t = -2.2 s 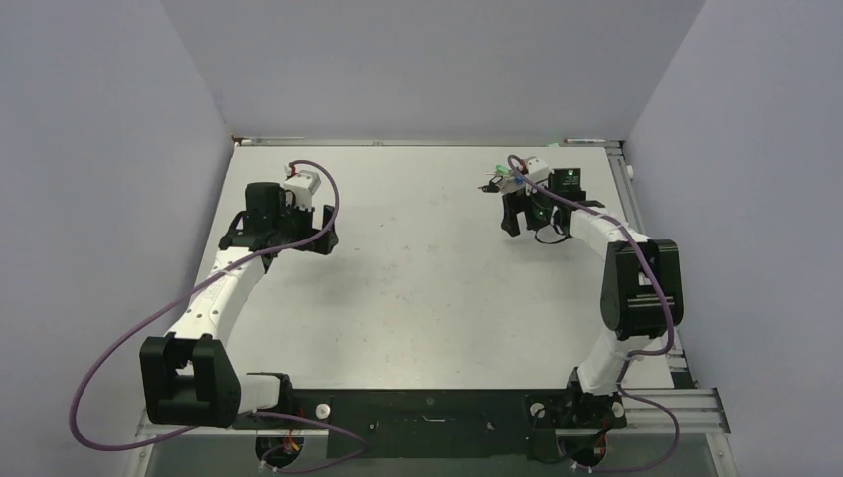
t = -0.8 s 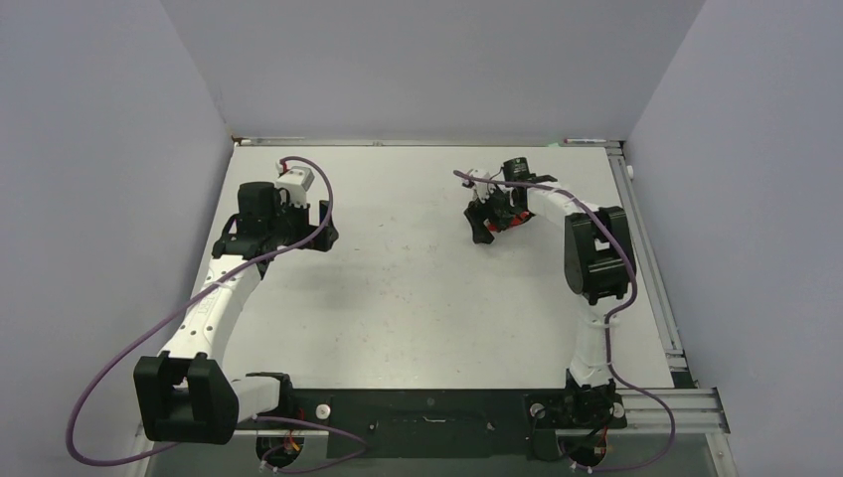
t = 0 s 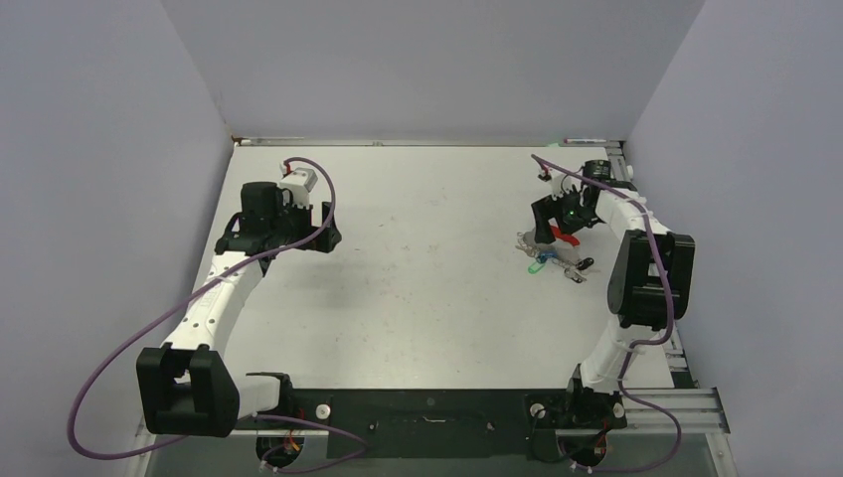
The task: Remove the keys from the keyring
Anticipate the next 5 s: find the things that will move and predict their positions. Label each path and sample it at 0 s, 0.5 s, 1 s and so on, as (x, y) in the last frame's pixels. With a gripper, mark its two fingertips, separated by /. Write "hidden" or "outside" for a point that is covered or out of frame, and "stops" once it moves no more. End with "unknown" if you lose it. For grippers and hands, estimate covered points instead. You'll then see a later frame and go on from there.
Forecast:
red-handled metal keyring with keys: (553, 248) (553, 248) (532, 251) (499, 255) (461, 252) (433, 258) (425, 263) (421, 256) (418, 245) (417, 236) (414, 230)
robot's left gripper: (306, 229)/(339, 236) (308, 228)/(341, 235) (311, 227)/(343, 234) (331, 223)/(358, 226) (363, 231)/(382, 224) (400, 259)/(414, 243) (416, 266)/(421, 260) (417, 259)/(417, 259) (412, 241)/(412, 241) (412, 240)/(412, 240) (369, 208)/(380, 227)
robot's right gripper: (538, 239)/(559, 228) (539, 261)/(556, 245) (532, 256)/(538, 248) (492, 247)/(492, 247) (463, 246)/(463, 246) (444, 253)/(444, 252) (431, 261)/(431, 261) (435, 267)/(441, 244) (442, 231)/(450, 208) (415, 242)/(416, 233) (419, 233)/(419, 232)

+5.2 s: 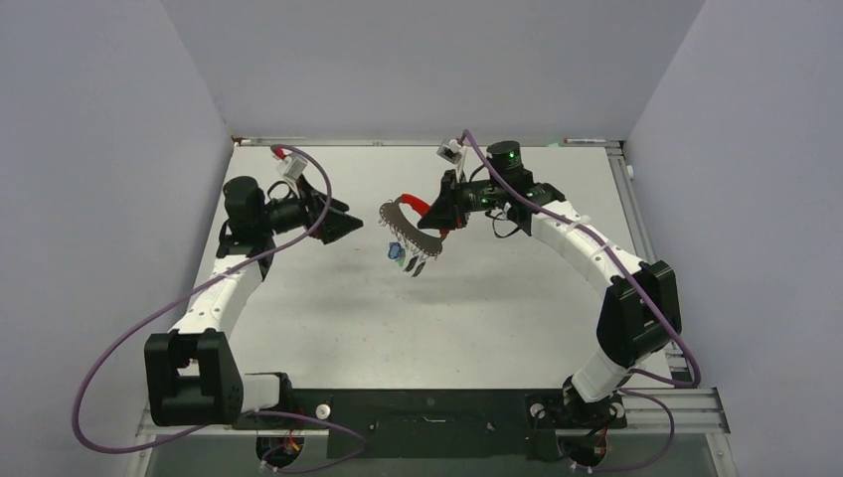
red-handled metal keyring with keys: (412, 227) (411, 213) (408, 209) (405, 210) (403, 213) (410, 213) (416, 221) (418, 242) (385, 258) (373, 270) (378, 289)
robot's left gripper: (348, 206)/(361, 220) (305, 177)/(318, 180) (363, 212)/(376, 237) (383, 220)/(390, 243) (392, 230)/(394, 237) (391, 234)/(391, 234) (387, 226)/(387, 226) (385, 243)/(385, 243) (381, 247)/(381, 247) (375, 251)/(375, 251) (376, 270)/(376, 270)
robot's right gripper: (419, 223)/(419, 222) (415, 210)/(415, 210) (412, 205)/(413, 204) (410, 208)/(410, 207) (407, 212)/(408, 211) (414, 206)/(414, 205) (423, 210)/(423, 210) (421, 240)/(422, 239) (426, 256)/(431, 252) (431, 249)/(439, 237) (432, 250)/(439, 237)

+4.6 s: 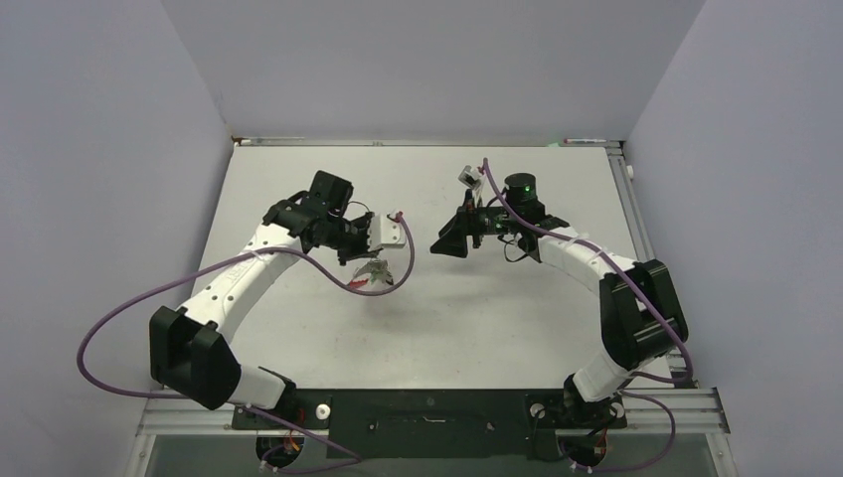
red-handled metal keyring with keys: (371, 274) (381, 295) (392, 310) (395, 301) (395, 295) (401, 303) (396, 309) (389, 303) stops
robot's left gripper: (376, 254)/(376, 254) (378, 280)/(378, 280) (396, 284)/(396, 284) (395, 278)/(395, 278) (399, 282)/(399, 282) (399, 284)/(399, 284) (398, 294)/(398, 294) stops
robot's right gripper: (432, 247)/(439, 234) (433, 253)/(439, 242) (435, 261)/(440, 253) (433, 263)/(436, 256) (420, 271)/(422, 263) (410, 283)/(410, 275) (411, 288)/(411, 278) (411, 291)/(411, 281) (407, 294)/(407, 286) stops

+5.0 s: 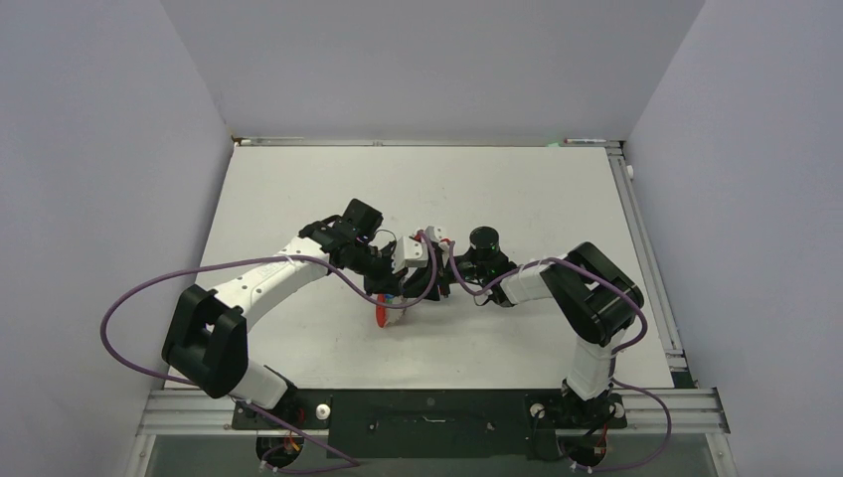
robot's right gripper: (403, 292)/(403, 288) (402, 293)/(402, 291) (402, 293)/(402, 293) (402, 291)/(402, 291) (403, 291)/(403, 291) (406, 295)/(406, 295) (404, 295)/(404, 294) (422, 277)/(423, 263) (426, 275)/(427, 263) (435, 277)/(437, 265) (419, 286)/(419, 273)

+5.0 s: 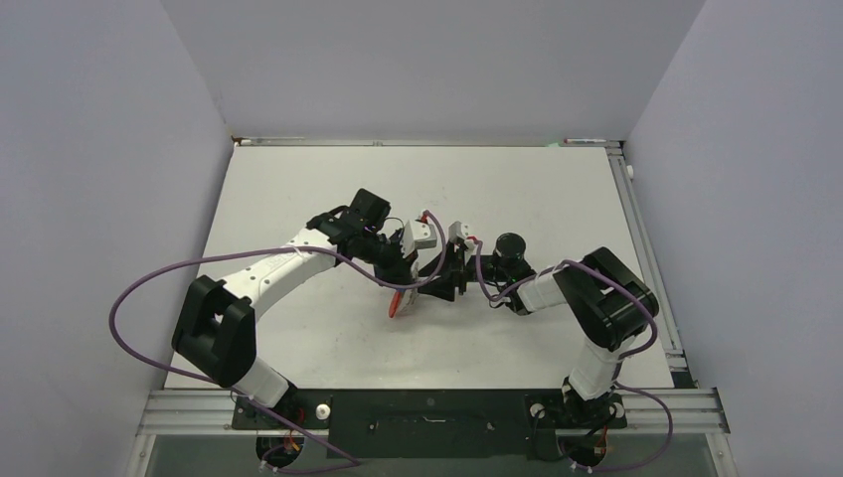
red-handled metal keyring with keys: (400, 296) (402, 296) (399, 296) (399, 300) (399, 303) (402, 302) (409, 308) (419, 295) (415, 282) stops
robot's left gripper: (412, 283)/(412, 283) (412, 283)/(412, 283) (410, 282)/(410, 282) (408, 285)/(408, 285) (411, 289)/(411, 289) (415, 283)/(415, 283) (417, 291)/(417, 291) (430, 275)/(430, 275) (418, 259)/(418, 259) (412, 258)/(412, 258) (409, 260)/(409, 260)
robot's right gripper: (419, 285)/(419, 272) (416, 286)/(416, 278) (413, 287)/(413, 286) (412, 289)/(412, 288) (412, 294)/(412, 293) (414, 292)/(414, 292) (436, 264)/(439, 246) (464, 254)/(469, 244) (438, 262)/(443, 251) (421, 261)/(425, 253) (418, 258)/(423, 249)

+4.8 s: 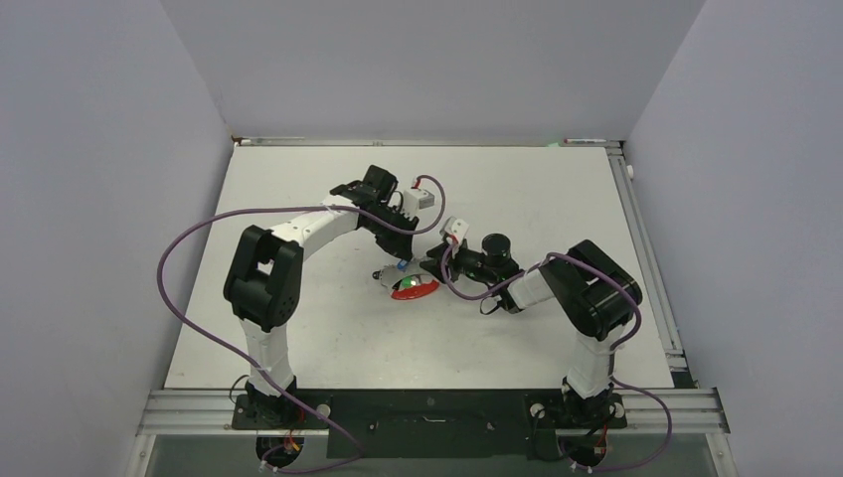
robot's left gripper: (410, 258)/(410, 258) (409, 261)/(409, 261) (409, 263)/(409, 263) (408, 264)/(408, 264) (401, 261)/(401, 261) (398, 263)/(398, 263) (397, 262)/(398, 263) (373, 220)/(383, 233) (402, 229)/(405, 235) (412, 244)/(413, 248) (411, 261)/(411, 264)
robot's right gripper: (421, 260)/(426, 253) (413, 265)/(418, 257) (411, 263)/(416, 256) (410, 261)/(412, 259) (409, 263)/(410, 262) (412, 263)/(412, 263) (413, 262)/(413, 262) (419, 257)/(419, 257) (417, 253)/(417, 253) (414, 259)/(414, 258) (413, 262)/(413, 262)

